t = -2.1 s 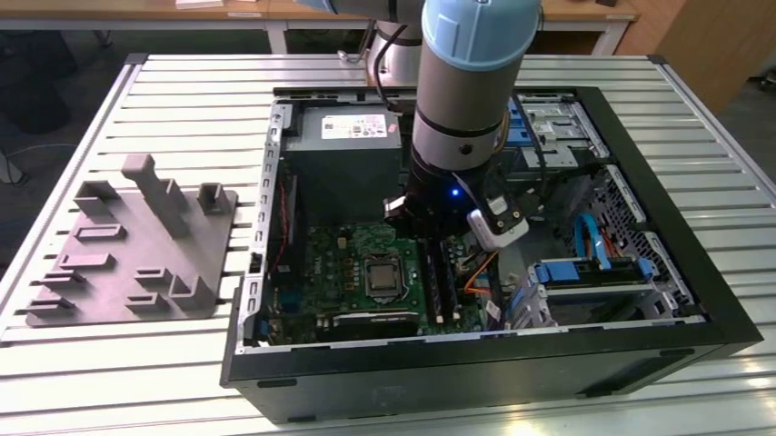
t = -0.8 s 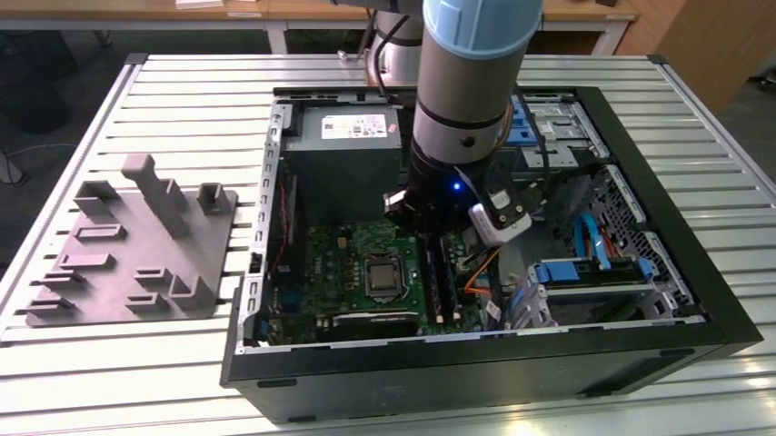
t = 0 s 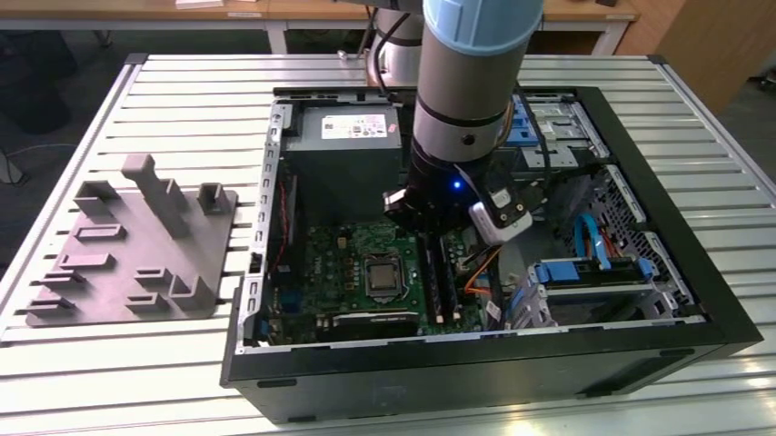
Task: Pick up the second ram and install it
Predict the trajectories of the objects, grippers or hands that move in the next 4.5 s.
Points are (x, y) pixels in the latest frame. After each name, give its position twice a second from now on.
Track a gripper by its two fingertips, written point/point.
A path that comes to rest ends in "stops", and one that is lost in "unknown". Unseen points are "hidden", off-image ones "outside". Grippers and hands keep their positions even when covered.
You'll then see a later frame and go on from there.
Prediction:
gripper: (435, 245)/(434, 245) (436, 256)/(436, 256) (438, 268)/(438, 268) (440, 280)/(440, 280) (440, 286)/(440, 286) (440, 289)/(440, 289) (440, 289)/(440, 289) (442, 283)/(442, 283) (440, 270)/(440, 270) (440, 260)/(440, 260)

